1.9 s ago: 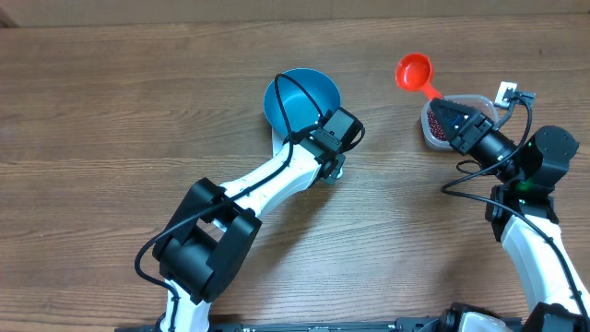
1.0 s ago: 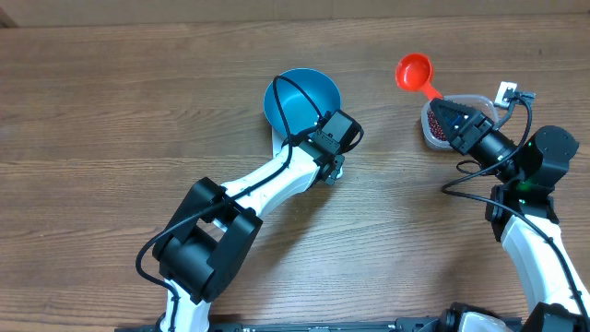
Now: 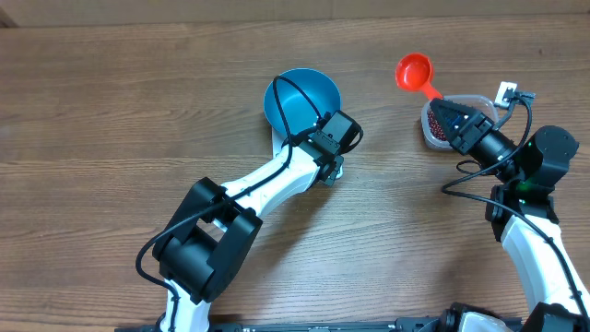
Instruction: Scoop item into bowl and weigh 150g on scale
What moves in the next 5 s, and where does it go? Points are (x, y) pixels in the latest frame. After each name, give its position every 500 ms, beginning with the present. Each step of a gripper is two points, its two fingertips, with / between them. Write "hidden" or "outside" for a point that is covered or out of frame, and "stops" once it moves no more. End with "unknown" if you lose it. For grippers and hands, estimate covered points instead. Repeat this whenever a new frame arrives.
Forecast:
robot's left gripper: (313, 161)/(313, 161) (312, 162)/(312, 162) (313, 160)/(313, 160) (313, 160)/(313, 160) (314, 159)/(314, 159) (306, 167)/(307, 167) (301, 158)/(302, 158) (269, 154)/(318, 170) (265, 149)/(314, 173) (271, 159)/(317, 184) (246, 152)/(293, 172)

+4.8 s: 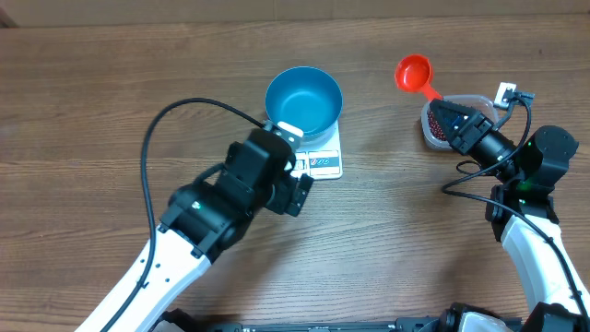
red measuring scoop: (418, 78) (418, 78) (418, 78) (417, 77) (413, 68) (415, 64) (445, 81) (475, 98) (466, 118) (461, 122) (460, 120)
robot's right gripper: (435, 103)/(435, 103) (435, 103)/(435, 103) (435, 103)/(435, 103) (434, 103)/(434, 103) (432, 96)/(432, 96) (442, 79)/(442, 79) (453, 91)/(453, 91) (478, 112)/(478, 112) (466, 129)/(466, 129) (464, 126)/(469, 128) (466, 121)/(470, 122)

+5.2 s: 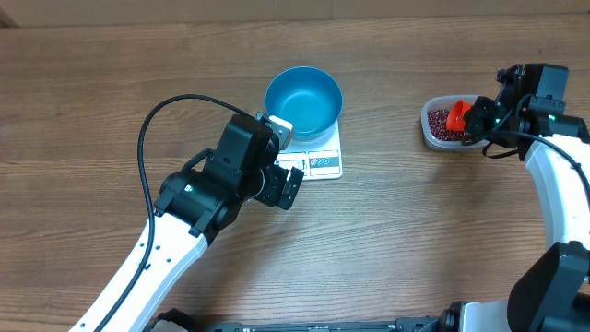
red measuring scoop: (461, 117) (462, 113) (459, 113) (458, 113) (459, 113) (459, 113) (460, 117) (474, 114) (476, 120) (469, 123) (458, 124)
robot's right gripper: (467, 118)/(471, 119) (468, 114)/(472, 116) (465, 114)/(469, 116) (466, 112)/(469, 113) (467, 110)/(469, 111) (468, 111)/(468, 111) (470, 115)/(470, 115) (483, 115)/(483, 115) (487, 121)/(487, 121) (471, 126)/(471, 126) (456, 127)/(456, 127)

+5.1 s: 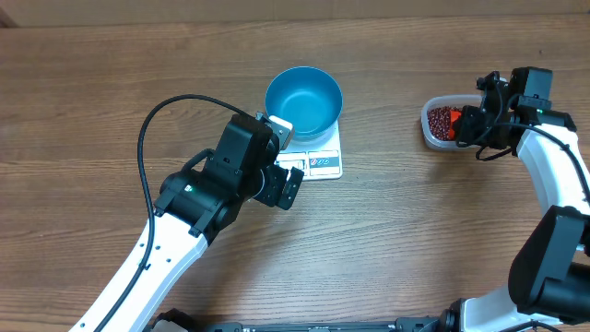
red measuring scoop: (456, 125) (452, 125) (452, 125) (452, 125) (453, 125) (457, 123) (462, 118) (461, 110) (429, 103) (384, 98) (349, 92)
robot's right gripper: (455, 127)/(455, 127) (459, 129)/(459, 129) (465, 131)/(465, 131) (464, 132)/(464, 132) (473, 133)/(473, 133) (473, 132)/(473, 132) (483, 131)/(483, 131) (486, 124)/(486, 124) (450, 117)/(450, 117) (410, 107)/(410, 107) (367, 99)/(367, 99)

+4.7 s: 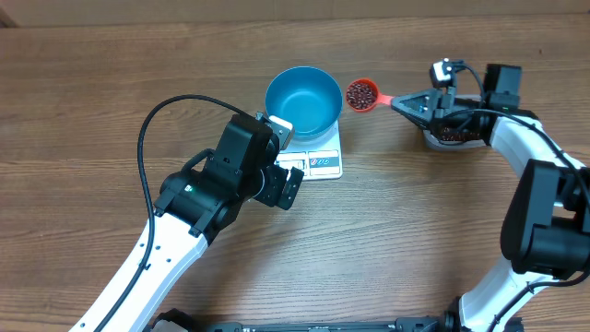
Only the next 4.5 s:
red measuring scoop: (368, 96) (336, 89) (324, 81) (325, 72) (325, 64) (323, 75) (346, 70) (388, 63) (442, 75) (474, 101)
robot's right gripper: (394, 104)/(394, 104) (354, 95)/(354, 95) (353, 89)/(353, 89) (354, 88)/(354, 88) (355, 75)/(355, 75) (353, 87)/(353, 87) (374, 69)/(374, 69) (401, 71)/(401, 71) (461, 94)/(461, 94) (473, 119)/(473, 119)

